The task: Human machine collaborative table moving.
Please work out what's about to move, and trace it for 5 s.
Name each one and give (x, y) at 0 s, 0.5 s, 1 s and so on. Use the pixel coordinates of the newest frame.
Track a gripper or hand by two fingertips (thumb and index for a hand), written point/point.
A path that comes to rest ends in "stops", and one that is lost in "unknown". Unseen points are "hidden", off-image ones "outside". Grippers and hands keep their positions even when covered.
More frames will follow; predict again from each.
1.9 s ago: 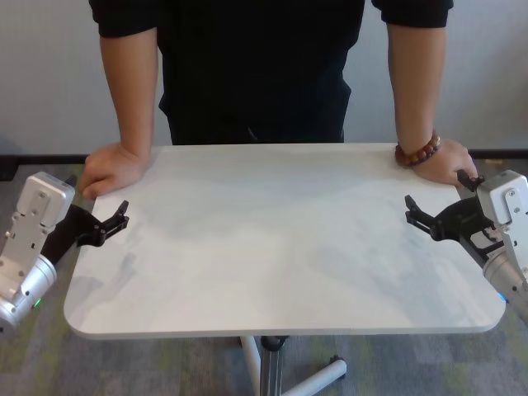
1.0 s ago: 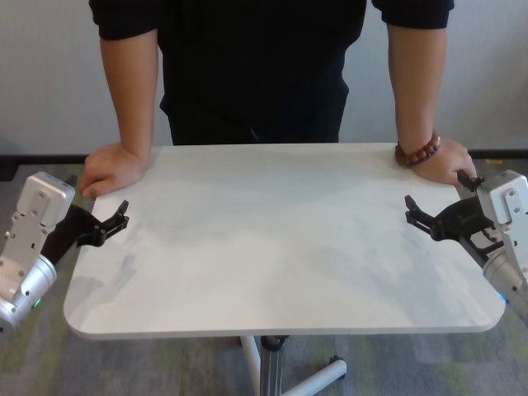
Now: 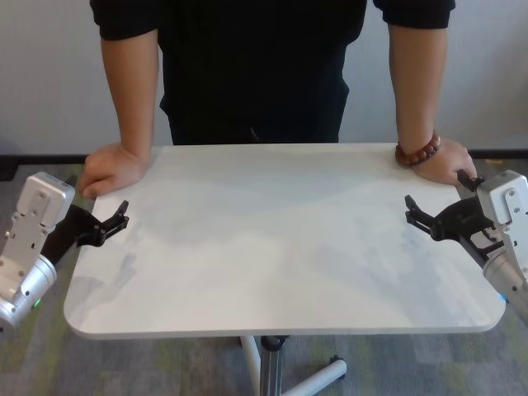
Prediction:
left gripper: (126, 202)/(73, 177) (126, 202)/(73, 177) (126, 202)/(73, 177) (126, 202)/(73, 177) (126, 202)/(73, 177) (126, 202)/(73, 177) (126, 202)/(73, 177) (126, 202)/(72, 176) (117, 208)/(61, 176) (81, 237)/(26, 198) (41, 295)/(7, 250)
right gripper: (408, 197)/(460, 172) (408, 197)/(460, 172) (408, 197)/(460, 172) (408, 197)/(460, 172) (408, 197)/(460, 172) (408, 197)/(460, 172) (408, 197)/(460, 172) (406, 201)/(458, 174) (402, 223)/(454, 188) (406, 257)/(460, 217) (407, 318)/(455, 268)

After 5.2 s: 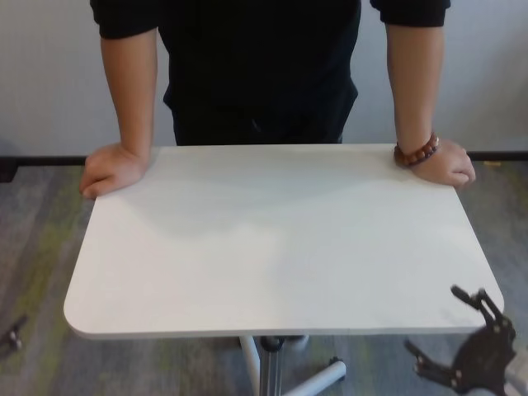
left gripper: (25, 318)/(0, 271) (47, 369)/(14, 314) (52, 376)/(21, 321) (52, 372)/(26, 318) (82, 373)/(61, 320) (104, 368)/(85, 317) (121, 360)/(102, 310) (137, 351)/(118, 304) (143, 347)/(123, 301) (142, 344)/(122, 298) (144, 337)/(124, 290)
right gripper: (407, 343)/(454, 289) (413, 372)/(454, 316) (420, 382)/(458, 325) (427, 388)/(463, 331) (424, 382)/(460, 325) (420, 378)/(455, 321) (415, 373)/(449, 318) (411, 369)/(444, 315) (411, 361)/(441, 307) (412, 347)/(440, 294) (410, 341)/(437, 290)

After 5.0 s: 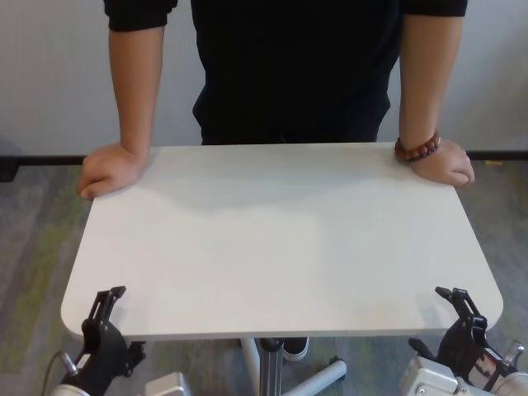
left gripper: (144, 337)/(124, 290) (148, 337)/(127, 291) (152, 337)/(130, 293) (153, 337)/(130, 292) (153, 337)/(130, 292) (155, 337)/(131, 293) (158, 338)/(133, 293) (158, 338)/(133, 293) (158, 338)/(133, 293) (158, 338)/(133, 293) (154, 331)/(136, 296)
right gripper: (410, 341)/(437, 290) (409, 339)/(434, 288) (407, 337)/(431, 287) (404, 337)/(427, 287) (403, 335)/(424, 285) (403, 332)/(422, 282) (404, 331)/(422, 280) stops

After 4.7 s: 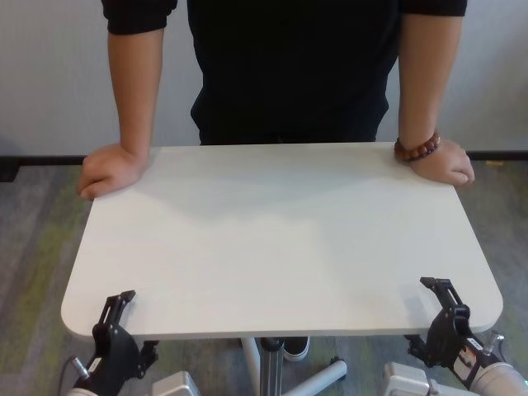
white rolling table: (281, 250) (281, 250) (281, 250) (281, 250) (281, 250) (281, 250) (281, 250) (281, 250) (281, 249) (281, 247) (283, 237)
left gripper: (158, 337)/(134, 293) (151, 327)/(137, 298) (147, 319)/(138, 298) (145, 314)/(139, 298) (144, 311)/(139, 298) (144, 310)/(139, 298) (144, 310)/(139, 299) (144, 310)/(140, 299) (144, 310)/(140, 299) (147, 309)/(143, 297) (154, 297)/(149, 286)
right gripper: (403, 331)/(422, 280) (406, 326)/(420, 283) (409, 315)/(417, 291) (411, 308)/(415, 295) (411, 308)/(415, 295) (411, 308)/(415, 295) (411, 308)/(415, 295) (411, 308)/(415, 295) (411, 308)/(416, 295) (413, 304)/(417, 291) (418, 293)/(422, 281)
hand on the left: (83, 196)/(81, 191) (83, 196)/(81, 191) (84, 196)/(81, 191) (85, 196)/(83, 191) (88, 194)/(84, 189) (94, 183)/(93, 178) (97, 174)/(104, 173) (99, 167)/(113, 170) (98, 162)/(114, 167) (96, 159)/(113, 165) (98, 149)/(113, 154)
hand on the right: (466, 180)/(469, 183) (466, 181)/(469, 183) (466, 181)/(469, 184) (466, 183)/(469, 184) (463, 184)/(467, 180) (454, 177)/(460, 174) (453, 168)/(449, 169) (454, 161)/(439, 164) (455, 160)/(438, 161) (455, 158)/(437, 158) (461, 150)/(445, 150)

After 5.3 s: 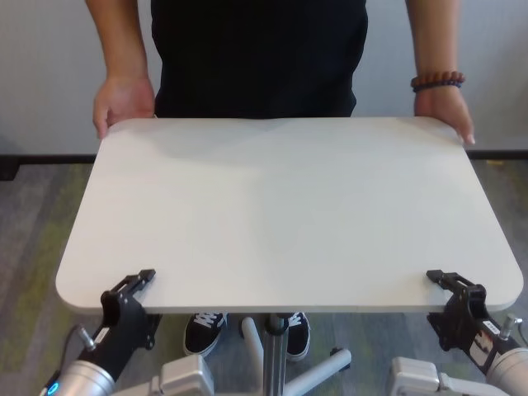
white rolling table: (287, 228) (291, 219) (294, 210) (298, 201) (299, 192) (296, 186) (298, 184) (299, 183) (303, 180) stops
left gripper: (158, 284)/(153, 272) (168, 273)/(164, 261) (178, 262)/(174, 250) (189, 251)/(185, 239) (202, 234)/(198, 223) (211, 224)/(207, 213) (219, 222)/(215, 210) (224, 217)/(220, 206) (231, 213)/(227, 201) (233, 213)/(229, 201) (234, 218)/(231, 207)
right gripper: (424, 286)/(428, 274) (424, 276)/(428, 263) (424, 265)/(428, 253) (423, 255)/(427, 243) (423, 234)/(427, 222) (417, 227)/(420, 215) (415, 224)/(418, 212) (414, 220)/(418, 207) (411, 215)/(414, 202) (407, 215)/(410, 203) (403, 220)/(407, 208)
hand on the left: (101, 137)/(116, 140) (110, 128)/(123, 131) (118, 119)/(131, 122) (126, 110)/(139, 112) (130, 107)/(142, 110) (131, 98)/(144, 101) (136, 97)/(148, 100) (140, 98)/(151, 101) (146, 95)/(156, 98) (148, 95)/(159, 98) (151, 99)/(162, 102)
hand on the right: (471, 143)/(455, 141) (469, 137)/(459, 135) (467, 132)/(464, 129) (464, 127)/(469, 123) (460, 116)/(464, 113) (455, 115)/(461, 111) (454, 115)/(460, 111) (452, 115)/(457, 111) (455, 110)/(460, 107) (454, 111)/(460, 108) (454, 116)/(460, 113)

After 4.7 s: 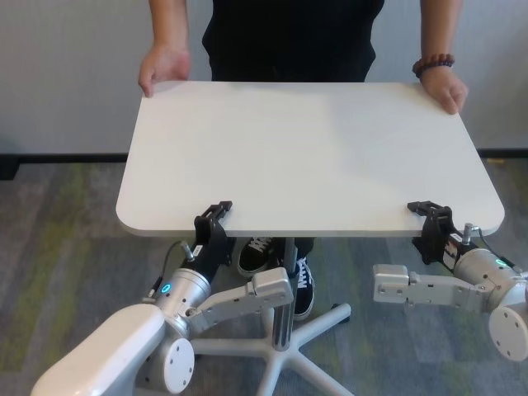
left gripper: (233, 215)/(230, 204) (234, 220)/(231, 209) (235, 222)/(232, 211) (236, 223)/(232, 212) (237, 225)/(234, 213) (238, 226)/(234, 214) (238, 226)/(234, 215) (238, 230)/(233, 212) (241, 238)/(231, 206) (244, 246)/(230, 201) (244, 247)/(230, 200)
right gripper: (406, 217)/(409, 205) (402, 222)/(405, 210) (401, 225)/(404, 213) (401, 225)/(404, 213) (401, 224)/(404, 213) (401, 224)/(404, 213) (401, 225)/(404, 213) (401, 226)/(404, 214) (399, 234)/(405, 209) (398, 244)/(405, 204) (399, 247)/(406, 202)
hand on the left: (149, 97)/(160, 100) (152, 101)/(163, 104) (153, 104)/(164, 107) (151, 105)/(162, 108) (150, 106)/(161, 109) (149, 106)/(161, 109) (151, 106)/(161, 109) (151, 107)/(162, 110) (149, 108)/(159, 110) (148, 108)/(154, 110) (153, 102)/(148, 104)
hand on the right: (453, 113)/(459, 110) (455, 118)/(460, 115) (453, 122)/(459, 119) (452, 122)/(457, 119) (451, 121)/(456, 118) (450, 122)/(456, 119) (450, 123)/(456, 119) (451, 124)/(457, 120) (449, 122)/(456, 120) (444, 117)/(452, 118) (440, 101)/(447, 104)

